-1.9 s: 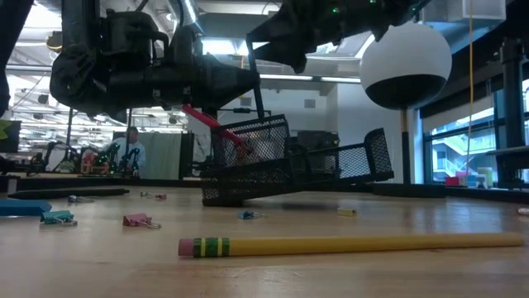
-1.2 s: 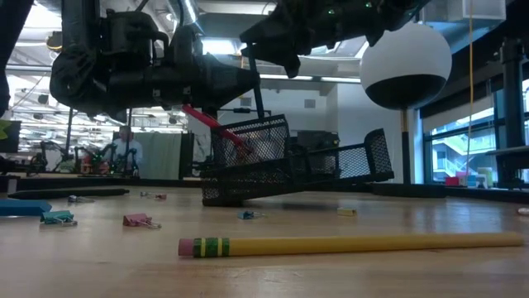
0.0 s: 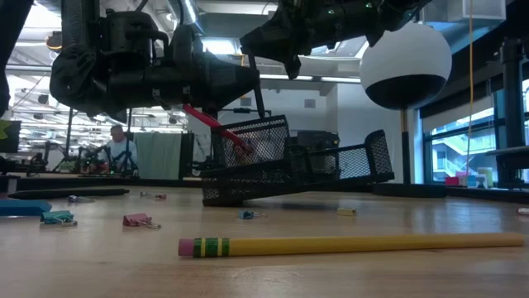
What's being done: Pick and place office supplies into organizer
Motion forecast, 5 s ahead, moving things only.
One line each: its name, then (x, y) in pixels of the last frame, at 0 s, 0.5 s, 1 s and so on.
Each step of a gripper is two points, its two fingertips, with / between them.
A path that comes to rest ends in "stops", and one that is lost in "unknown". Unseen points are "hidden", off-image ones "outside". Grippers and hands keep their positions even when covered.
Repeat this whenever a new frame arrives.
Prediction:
black pen: (256, 81) (255, 79) (254, 79) (254, 81) (255, 89) (255, 126) (259, 140) (262, 151) (259, 152) (252, 152) (251, 152)
robot's left gripper: (261, 83)/(261, 76) (260, 74)/(259, 65) (257, 70)/(256, 61) (235, 72)/(234, 65) (208, 75)/(206, 66) (196, 71)/(194, 63) stops
robot's right gripper: (242, 42)/(242, 47) (241, 39)/(241, 44) (240, 39)/(241, 43) (240, 38)/(241, 42) (241, 50)/(242, 55) (235, 83)/(236, 87) (239, 98)/(240, 102) (237, 116)/(239, 120) (237, 116)/(238, 120) (237, 114)/(238, 120) (245, 70)/(249, 84)

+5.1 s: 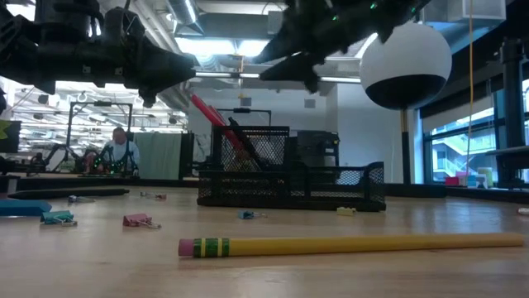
orange pencil: (525, 212) (525, 212) (525, 212) (525, 212) (525, 212) (525, 212) (525, 212) (525, 212) (526, 212) (527, 213) (508, 191)
robot's right gripper: (256, 62)/(260, 78) (351, 114)/(367, 124) (456, 135)/(481, 137) (475, 170)/(504, 177) (503, 197)/outside (501, 198)/outside (513, 217)/outside (507, 218)/outside (516, 219)/outside (524, 219)/outside (519, 208)/(525, 208)

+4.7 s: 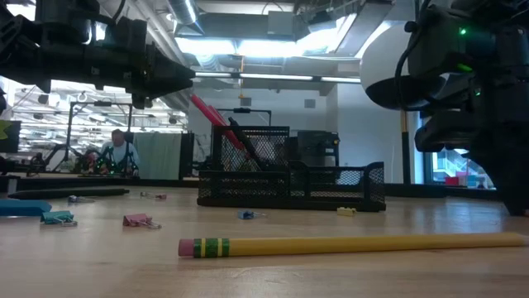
orange pencil: (527, 213) (495, 177) (445, 136) (324, 75) (259, 77) (255, 112) (252, 132) (254, 142) (251, 144) (246, 147) (246, 147)
robot's right gripper: (524, 219)/outside (513, 190)/(519, 190) (375, 107)/(378, 108) (283, 16)/(285, 18) (241, 23)/(242, 25) (227, 56)/(228, 58) (224, 79)/(226, 81) (223, 91)/(225, 92) (223, 91)/(226, 94) (222, 90)/(227, 94) (264, 58)/(267, 62)

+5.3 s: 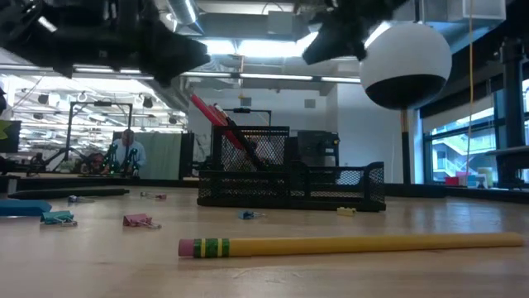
robot's left gripper: (212, 57)/(210, 49) (227, 42)/(223, 31) (243, 28)/(241, 13) (240, 26)/outside (233, 135)/(225, 115) (222, 149)/(215, 124) (241, 176)/(241, 164) (218, 233)/(213, 234) (197, 251)/(190, 264) (203, 252)/(198, 263) (229, 250)/(232, 260)
robot's right gripper: (303, 58)/(306, 62) (342, 77)/(345, 80) (389, 63)/(389, 67) (397, 86)/(396, 90) (391, 79)/(391, 83) (392, 80)/(392, 85) (394, 83)/(393, 87) (395, 84)/(395, 88) (398, 89)/(398, 93) stops

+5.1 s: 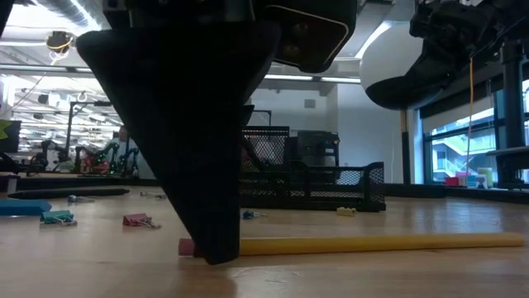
yellow pencil with pink eraser: (352, 244) (352, 244) (352, 244) (364, 243) (357, 199) (356, 120) (351, 53) hidden (296, 40) (291, 57) (291, 63)
robot's left gripper: (227, 250)/(229, 260) (202, 254)/(198, 264) (197, 278)/(192, 292) (190, 285)/(189, 287) (202, 239)/(201, 240) (232, 146)/(232, 144) (241, 4)/outside (248, 5)/(249, 2) (239, 44)/(240, 42) (244, 58)/(245, 57) (246, 63)/(247, 61)
robot's right gripper: (398, 88)/(398, 92) (398, 88)/(398, 92) (398, 88)/(398, 92) (398, 88)/(398, 92) (398, 88)/(398, 92) (398, 88)/(398, 92) (398, 88)/(398, 92) (400, 87)/(399, 91) (398, 29)/(390, 42) outside/(345, 2) (317, 25)/(306, 19)

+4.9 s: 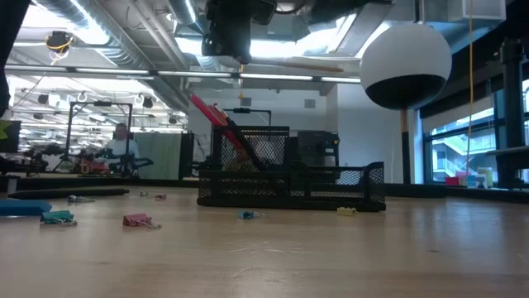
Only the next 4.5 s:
yellow pencil with pink eraser: (289, 65) (297, 56) (305, 48) (309, 43) (313, 41) (318, 43) (321, 41) (322, 39) (327, 39) (328, 41)
robot's left gripper: (245, 62)/(246, 61) (259, 51)/(260, 50) (271, 35)/(272, 33) (273, 35)/(274, 33) (274, 30)/(275, 28) (277, 29)/(278, 26) (281, 27)/(282, 25) (280, 27)/(281, 24) (286, 19)/(286, 17) (286, 23)/(291, 10)
robot's right gripper: (323, 22)/(312, 18) (311, 46)/(299, 35) (310, 48)/(300, 38) (308, 46)/(301, 40) (305, 44)/(300, 39) stops

